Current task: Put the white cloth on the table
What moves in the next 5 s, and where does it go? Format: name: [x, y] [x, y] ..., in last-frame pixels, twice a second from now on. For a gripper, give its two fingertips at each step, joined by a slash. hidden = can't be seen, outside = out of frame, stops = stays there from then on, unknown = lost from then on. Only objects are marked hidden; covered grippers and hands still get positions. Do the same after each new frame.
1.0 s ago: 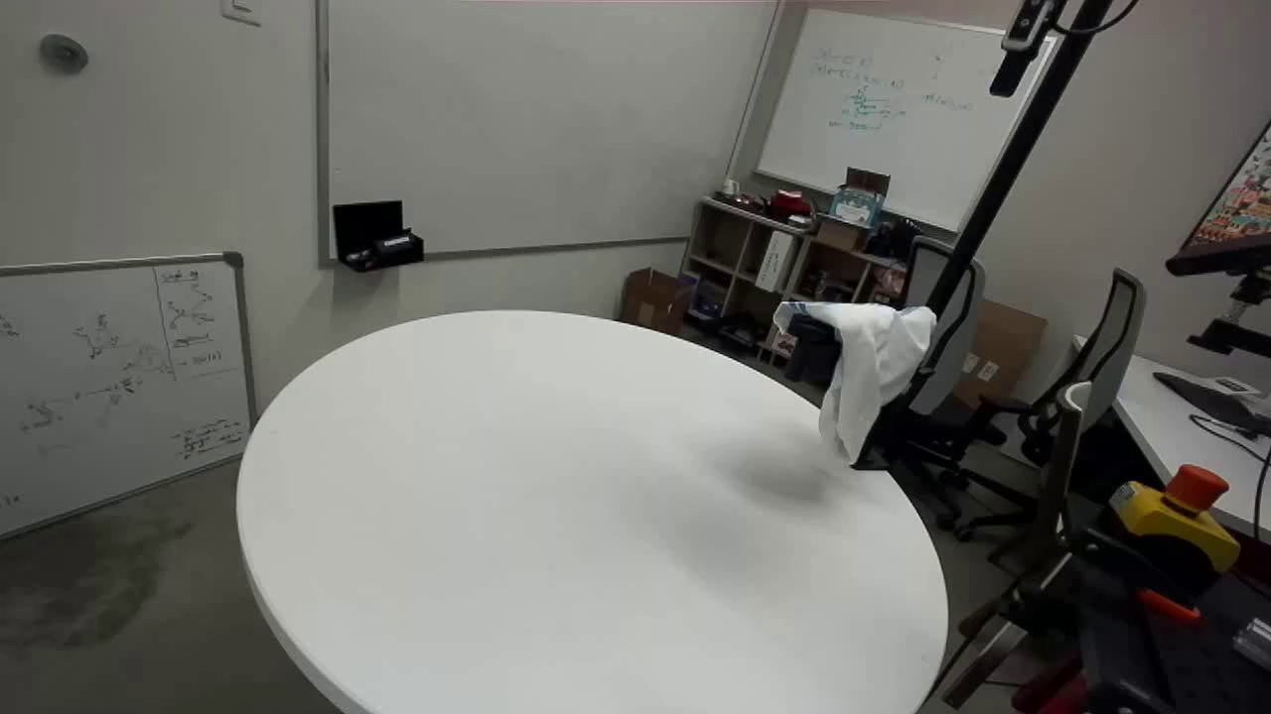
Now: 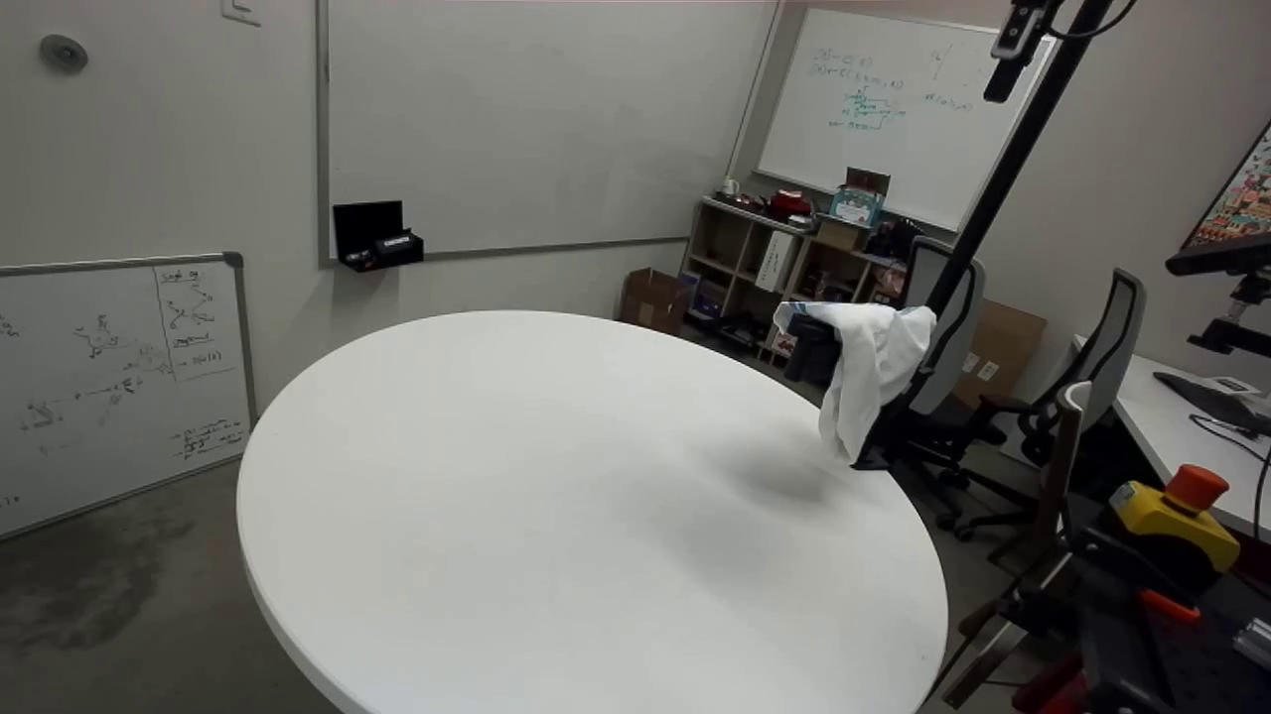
white cloth with blue stripes: [866, 365] [866, 365] [866, 365] [866, 365] [866, 365] [866, 365] [867, 365] [869, 366] [865, 339] [852, 270] [840, 202]
robot gripper: [991, 99]/[1001, 101] [910, 147]/[938, 166] [882, 201]/[929, 217] [869, 243]/[927, 255] [859, 271]/[917, 283] [849, 298]/[906, 310] [850, 312]/[895, 322] [860, 314]/[882, 319] [864, 279]/[873, 281] [859, 189]/[869, 191] [855, 99]/[866, 101]

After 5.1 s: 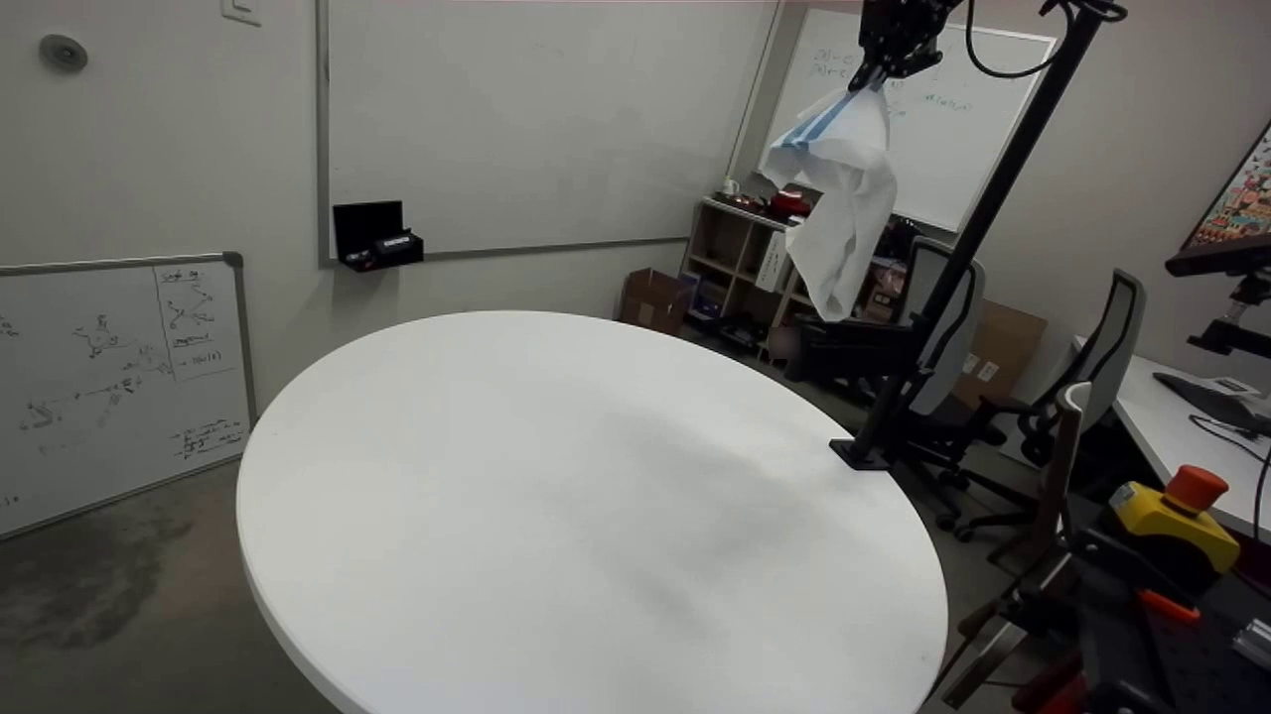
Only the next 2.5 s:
white cloth with blue stripes: [838, 192] [880, 241] [914, 369] [834, 419] [754, 469] [679, 516]
robot gripper: [854, 87]/[866, 89] [869, 123]/[877, 119] [888, 266]/[896, 272] [843, 301]/[846, 309] [798, 336]/[797, 346] [757, 369]/[751, 381]

